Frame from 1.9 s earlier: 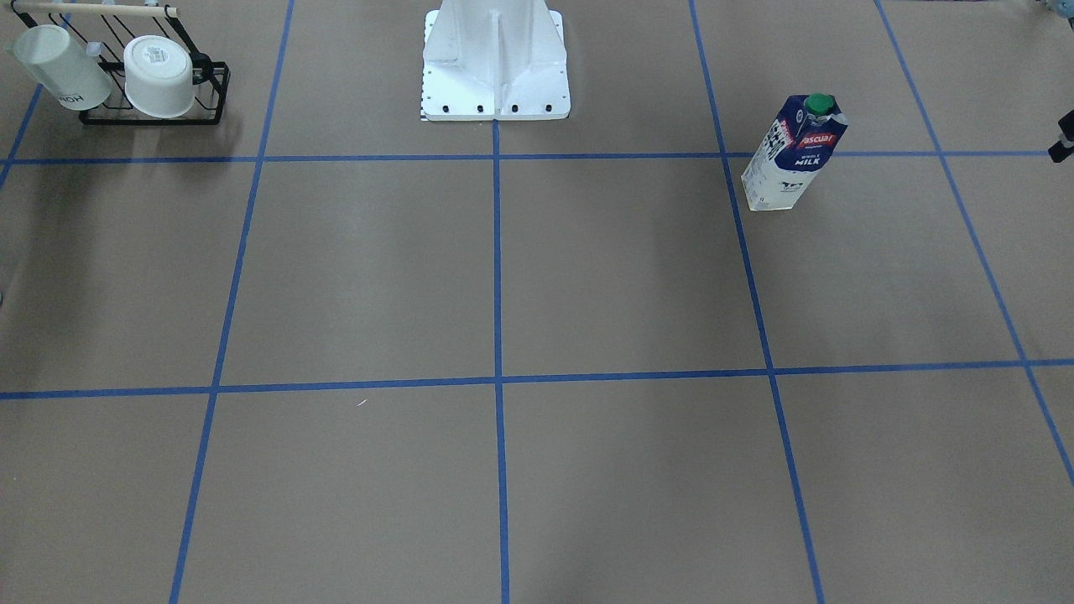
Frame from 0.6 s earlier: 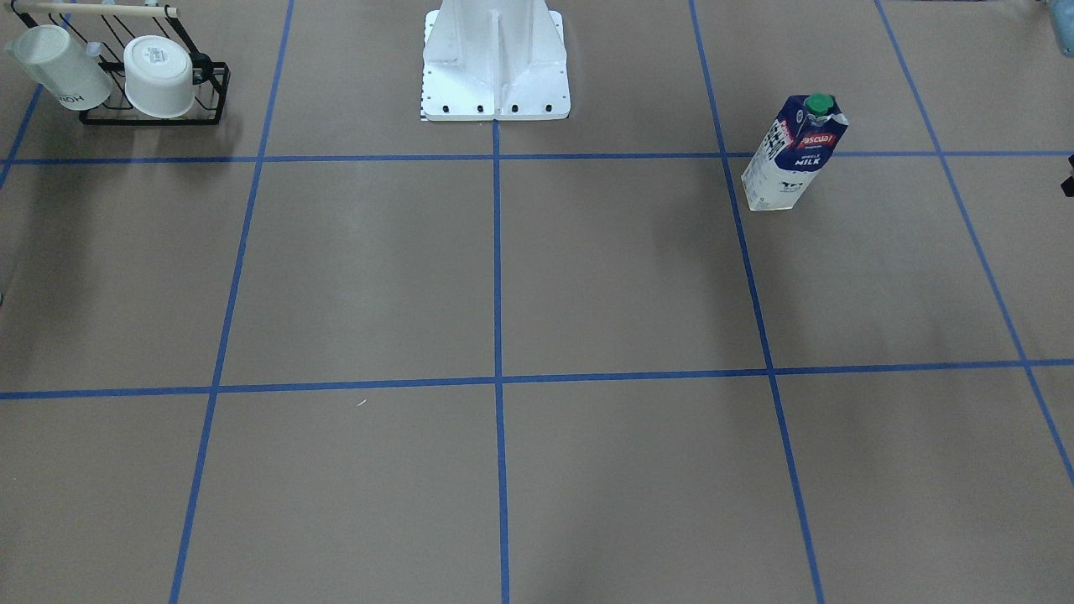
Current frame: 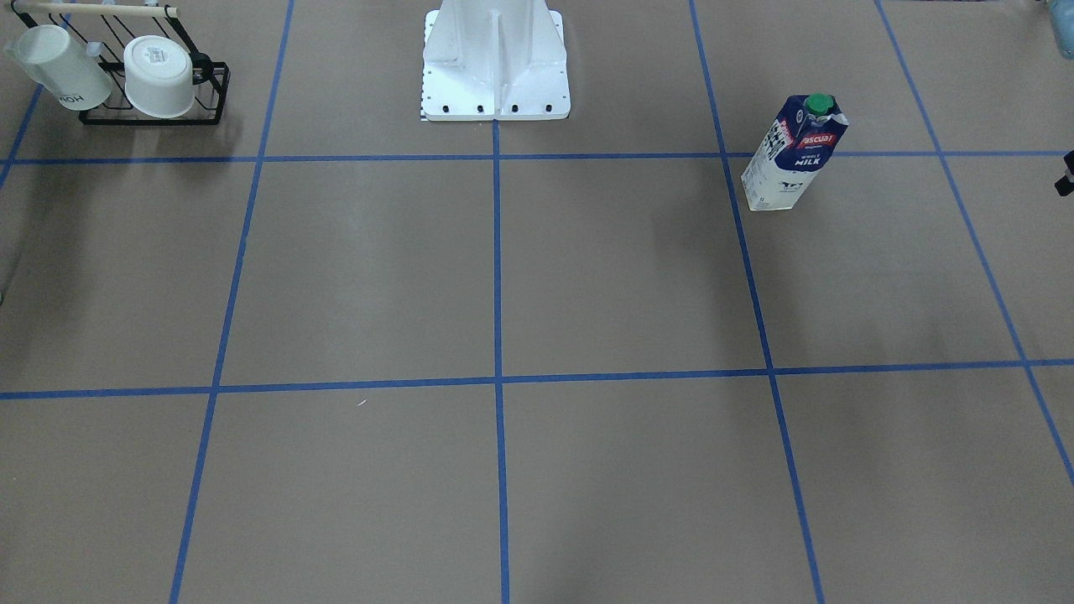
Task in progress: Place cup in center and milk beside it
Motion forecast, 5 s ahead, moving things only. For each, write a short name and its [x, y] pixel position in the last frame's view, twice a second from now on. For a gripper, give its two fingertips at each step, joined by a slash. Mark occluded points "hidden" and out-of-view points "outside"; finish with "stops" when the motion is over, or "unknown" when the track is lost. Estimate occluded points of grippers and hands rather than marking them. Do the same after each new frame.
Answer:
white mug: hidden hidden hidden hidden hidden [2, 290] [113, 300] [365, 291] [433, 294] [497, 297] [497, 297]
robot's right gripper: outside outside outside outside outside outside [69, 287]/[66, 287] [343, 271]/[340, 270] [453, 273]/[451, 272] [473, 284]/[470, 283] [483, 282]/[468, 279]

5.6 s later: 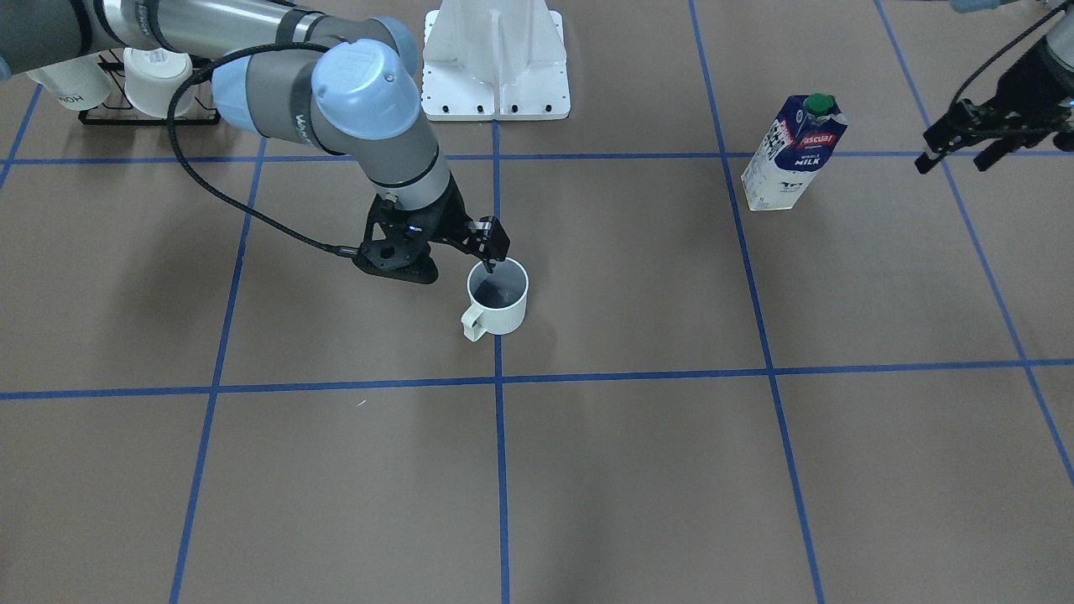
blue and white milk carton: [792, 153] [792, 153] [792, 153] [792, 153] [792, 153] [792, 153] [747, 202] [689, 263] [620, 324] [573, 365] [564, 369]
robot's left gripper: [972, 167]/[917, 169] [864, 127]/[810, 131] [842, 116]/[787, 120] [838, 117]/[783, 121] [833, 131]/[779, 137] [825, 136]/[780, 141] [793, 150]/[761, 152] [720, 227]/[685, 232] [637, 294]/[598, 301] [591, 334]/[552, 339] [582, 337]/[535, 338]
robot's right gripper: [489, 267]/[428, 257] [436, 265]/[376, 254] [432, 267]/[372, 255] [428, 269]/[369, 257] [424, 270]/[366, 258] [423, 270]/[365, 258] [348, 268]/[288, 255] [128, 244]/[61, 240] [45, 229]/outside [21, 223]/outside [21, 224]/outside

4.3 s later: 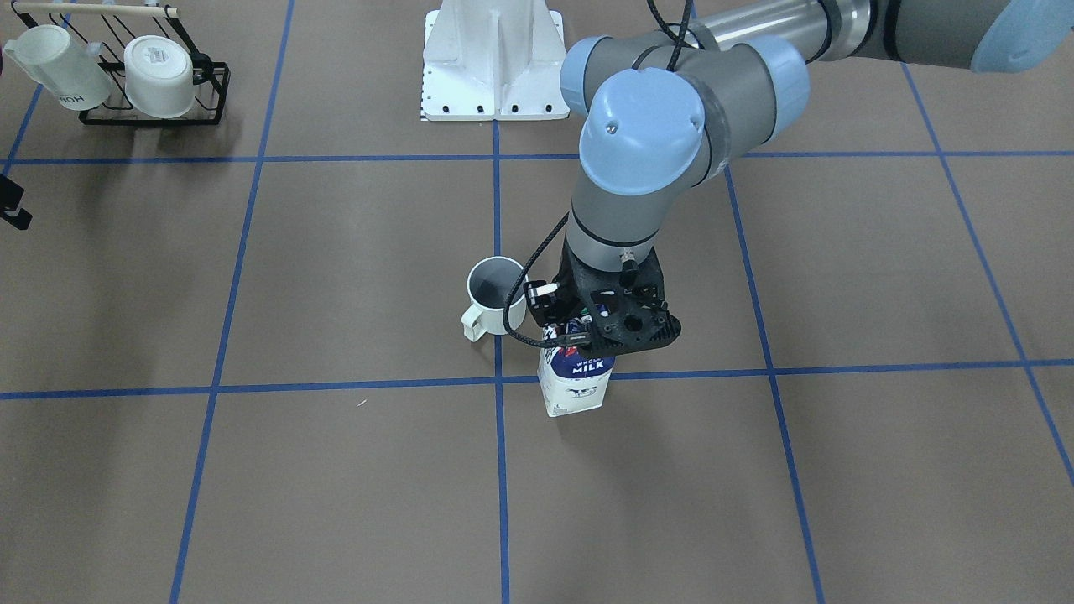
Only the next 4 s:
blue and white milk carton: [576, 364] [567, 368] [558, 371] stops
robot's left gripper: [600, 324]/[561, 330] [578, 338]/[541, 341] [636, 309]/[557, 309] [850, 205]/[770, 201] [1002, 198]/[927, 187] [995, 216]/[931, 208] [997, 212]/[934, 207] [1003, 211]/[939, 205] [1030, 205]/[962, 191]
robot's right gripper: [24, 224]/outside [20, 224]/outside [21, 225]/outside outside outside outside outside outside outside

